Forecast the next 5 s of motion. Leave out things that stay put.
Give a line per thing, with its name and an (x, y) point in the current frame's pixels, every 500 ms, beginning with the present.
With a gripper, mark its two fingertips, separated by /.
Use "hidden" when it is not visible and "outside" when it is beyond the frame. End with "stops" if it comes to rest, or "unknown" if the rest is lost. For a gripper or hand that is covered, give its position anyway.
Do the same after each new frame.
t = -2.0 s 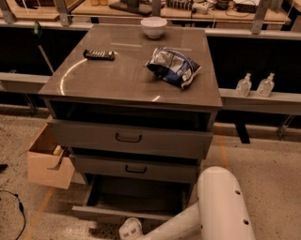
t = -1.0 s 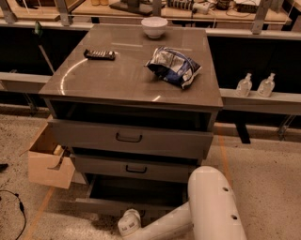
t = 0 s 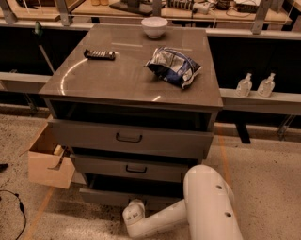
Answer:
white robot gripper with tan fingers: (137, 202)/(137, 206) (138, 196)/(138, 200) (138, 194)/(138, 199) (138, 196)/(138, 200) (137, 197)/(137, 201) (137, 199)/(137, 203) stops

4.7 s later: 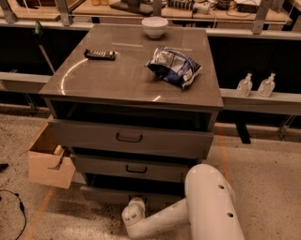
white robot gripper with tan fingers: (137, 200)/(137, 204) (137, 201)/(137, 206) (137, 203)/(137, 207) (137, 204)/(137, 208) (136, 207)/(136, 211) (135, 209)/(135, 213) (135, 207)/(135, 211) (134, 204)/(134, 208) (135, 200)/(135, 204) stops

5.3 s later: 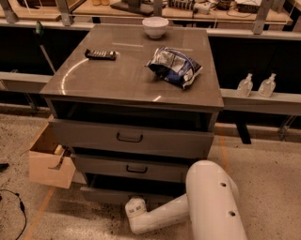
white robot gripper with tan fingers: (137, 200)/(137, 204) (137, 200)/(137, 204) (137, 201)/(137, 205) (138, 201)/(137, 206) (138, 199)/(137, 208) (139, 186)/(138, 217) (140, 185)/(139, 217) (146, 184)/(147, 221) (153, 184)/(154, 225) (155, 186)/(160, 230) (150, 194)/(160, 237)

